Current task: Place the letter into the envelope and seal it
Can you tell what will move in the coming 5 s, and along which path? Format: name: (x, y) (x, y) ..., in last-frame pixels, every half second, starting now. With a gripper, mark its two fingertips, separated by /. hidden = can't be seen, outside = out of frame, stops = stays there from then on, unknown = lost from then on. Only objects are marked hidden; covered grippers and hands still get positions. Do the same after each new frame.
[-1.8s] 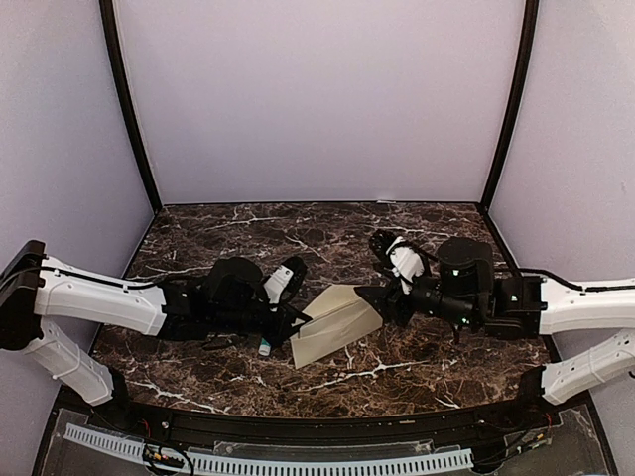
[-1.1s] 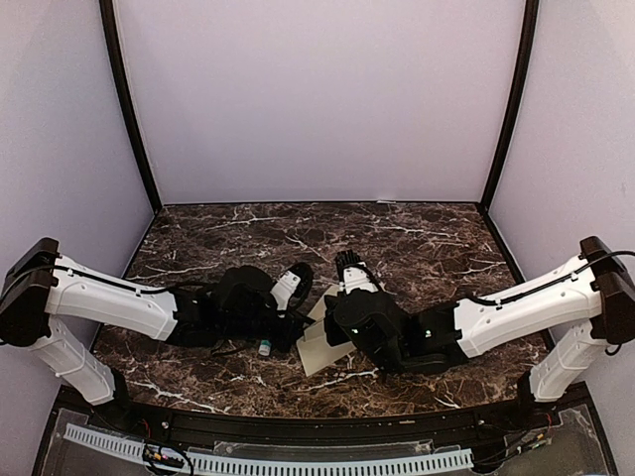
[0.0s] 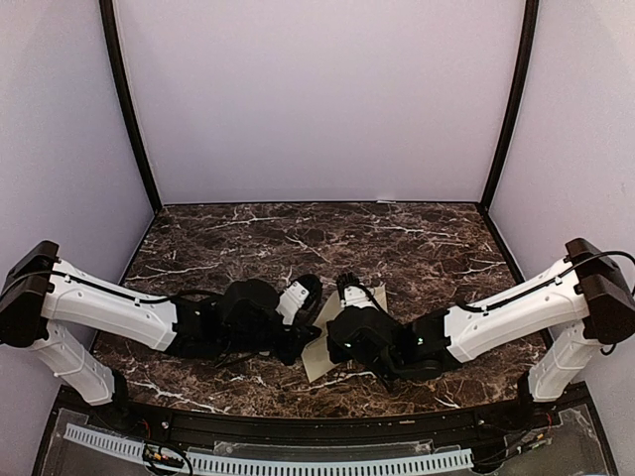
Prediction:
cream envelope: (343, 330) (344, 329) (347, 321) (358, 273) (363, 254) (365, 248) (355, 259) (342, 273) (337, 300) (331, 326) (331, 327)
robot's left gripper: (319, 333)/(320, 333) (320, 334)/(320, 334) (320, 327)/(321, 327) (321, 280)/(321, 280) (324, 262)/(324, 262) (314, 263)/(314, 263) (301, 269)/(301, 269) (276, 295)/(287, 301) (248, 302)/(270, 310) (236, 314)/(259, 321) (249, 311)/(272, 316)
robot's right gripper: (329, 323)/(338, 321) (331, 327)/(341, 325) (362, 293)/(376, 292) (408, 302)/(429, 293) (398, 300)/(407, 281) (392, 278)/(389, 264) (375, 254)/(375, 254) (360, 268)/(360, 268) (343, 311)/(343, 311) (341, 317)/(352, 312) (348, 285)/(375, 275)

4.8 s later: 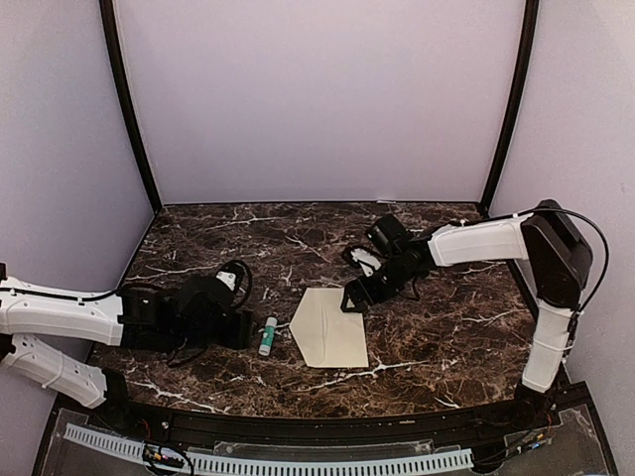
green and white glue stick: (268, 336) (268, 336) (274, 325) (284, 307) (298, 283) (311, 261) (313, 259) (314, 275) (311, 298) (306, 310) (306, 310)
white glue stick cap: (271, 322) hidden hidden hidden (304, 264) (316, 239) (317, 236) (315, 253) (306, 278) (299, 290) (298, 291)
robot's left gripper: (237, 318)/(260, 323) (257, 307)/(280, 312) (256, 327)/(275, 332) (267, 329)/(275, 331) (304, 267)/(310, 268) (318, 248)/(320, 250) (320, 250)/(322, 252) (314, 256)/(319, 266) (297, 268)/(299, 288) (306, 287)/(307, 298) (306, 286)/(307, 292)
robot's right gripper: (343, 309)/(366, 299) (361, 283)/(389, 273) (370, 285)/(397, 275) (367, 288)/(391, 279) (346, 299)/(359, 287) (315, 286)/(320, 271) (302, 275)/(305, 269) (304, 287)/(306, 282) (306, 325)/(306, 318) (303, 333)/(303, 326) (303, 331)/(304, 323)

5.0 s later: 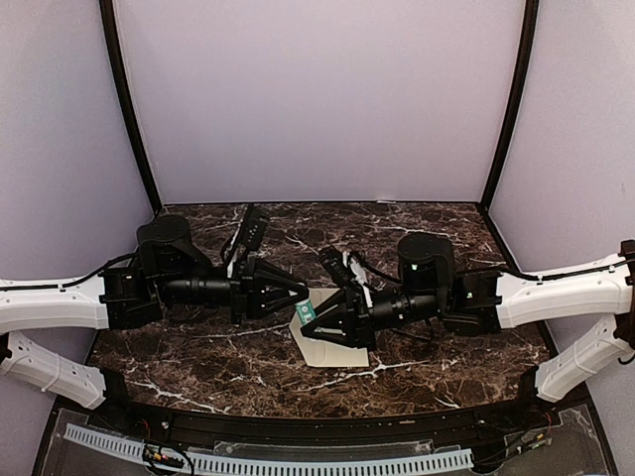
green and white glue stick: (306, 310) (294, 289) (291, 278) (301, 278) (308, 279) (308, 283) (314, 300) (322, 307) (338, 295) (348, 293) (351, 290)
white glue stick cap: (298, 291) (285, 272) (281, 261) (290, 262) (298, 263) (298, 266) (283, 224) (261, 224) hidden hidden hidden
robot's left gripper: (306, 286)/(307, 292) (289, 265)/(295, 267) (284, 253)/(291, 254) (302, 257)/(306, 260) (306, 257)/(310, 260) (302, 258)/(308, 260) (300, 247)/(308, 249) (260, 207)/(268, 207) (226, 293)/(235, 294) (230, 316)/(239, 317) (228, 322)/(243, 324)
robot's right gripper: (303, 331)/(304, 323) (306, 306)/(311, 301) (308, 328)/(319, 314) (297, 303)/(311, 280) (298, 290)/(302, 284) (298, 294)/(303, 288) (297, 291)/(302, 285) (310, 318)/(315, 313) (327, 303)/(333, 298) (338, 300)/(343, 295) (341, 299)/(346, 294)

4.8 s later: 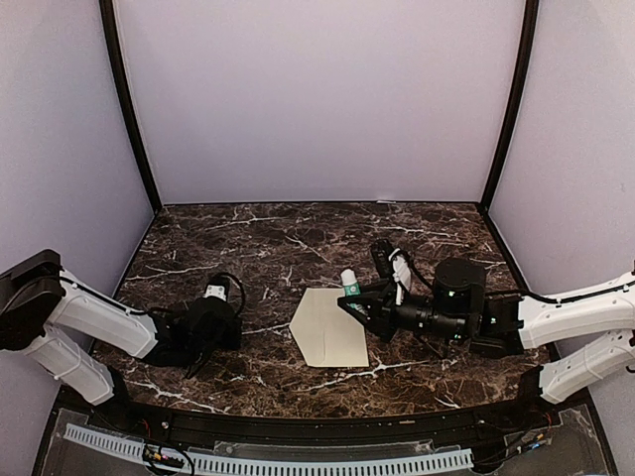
green and white glue stick: (353, 292) (348, 289) (343, 286) (337, 284) (333, 283) (340, 285) (342, 287) (342, 285) (342, 278) (343, 273) (343, 272)
robot's left gripper: (228, 319)/(241, 321) (228, 314)/(252, 317) (266, 298)/(281, 309) (295, 257)/(290, 283) (325, 259)/(323, 278) (344, 261)/(345, 269) (347, 267)/(347, 275) (347, 266)/(347, 278) (346, 268)/(345, 282) stops
robot's right gripper: (341, 299)/(346, 294) (343, 295)/(348, 290) (334, 301)/(336, 294) (320, 297)/(321, 289) (319, 295)/(320, 288) (323, 294)/(326, 280) (337, 319)/(338, 300) (333, 313)/(333, 306) (333, 303)/(334, 296) (334, 303)/(334, 296) (346, 314)/(345, 294)

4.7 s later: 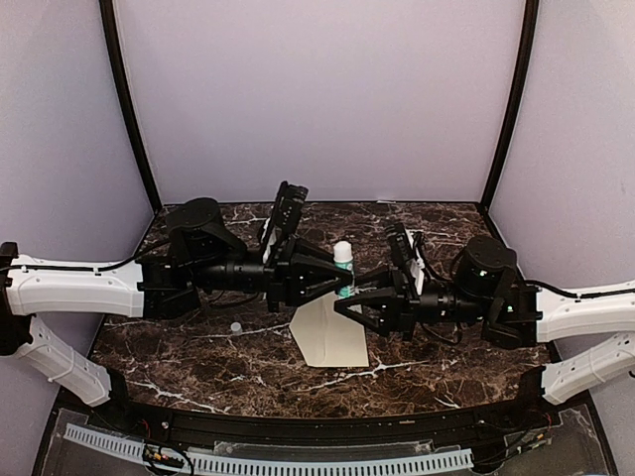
green and white glue stick: (344, 273) (343, 272) (341, 273) (341, 273) (341, 268) (338, 259) (336, 251) (332, 244) (328, 236) stops
robot's left gripper: (351, 269)/(351, 277) (348, 270)/(348, 278) (348, 270)/(348, 278) (348, 269)/(348, 277) (348, 267)/(348, 274) (334, 237)/(340, 242) (342, 253)/(344, 261) (342, 274)/(336, 285) (332, 231)/(335, 237) (327, 226)/(332, 230) (327, 225)/(331, 229)
robot's right gripper: (336, 304)/(337, 289) (342, 315)/(341, 300) (334, 308)/(334, 298) (333, 309)/(333, 298) (333, 303)/(334, 296) (325, 264)/(331, 259) (324, 287)/(325, 280) (327, 315)/(320, 305) (329, 280)/(333, 247) (319, 265)/(327, 248) (317, 262)/(324, 249)

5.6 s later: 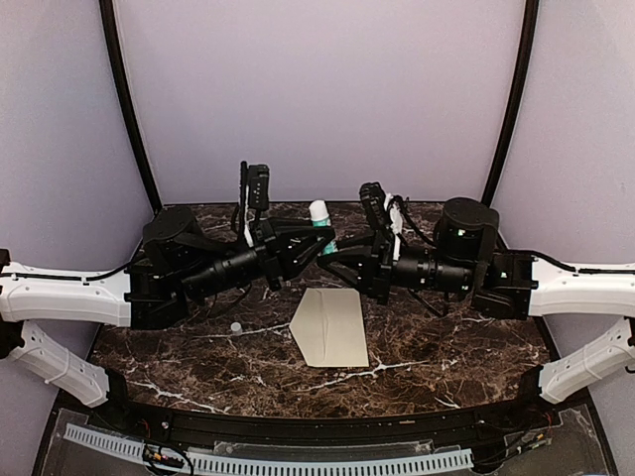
green and white glue stick: (324, 232) (325, 233) (325, 231) (322, 225) (319, 225) (317, 227) (315, 230) (313, 233) (310, 231) (303, 225) (299, 220)
robot's left gripper: (329, 228)/(333, 233) (339, 245)/(336, 254) (337, 241)/(336, 248) (324, 218)/(327, 221) (323, 219)/(327, 221) (321, 231)/(324, 234) (324, 257)/(325, 261) (318, 235)/(320, 233) (315, 232)/(317, 228) (306, 223)/(307, 218) (303, 220)/(304, 215)
robot's right gripper: (318, 261)/(321, 254) (331, 282)/(326, 276) (352, 279)/(335, 253) (318, 273)/(326, 249) (311, 257)/(319, 245) (311, 267)/(313, 261) (324, 303)/(320, 276) (312, 299)/(335, 256) (296, 267)/(327, 236) (297, 245)/(327, 221) (293, 239)/(316, 221)

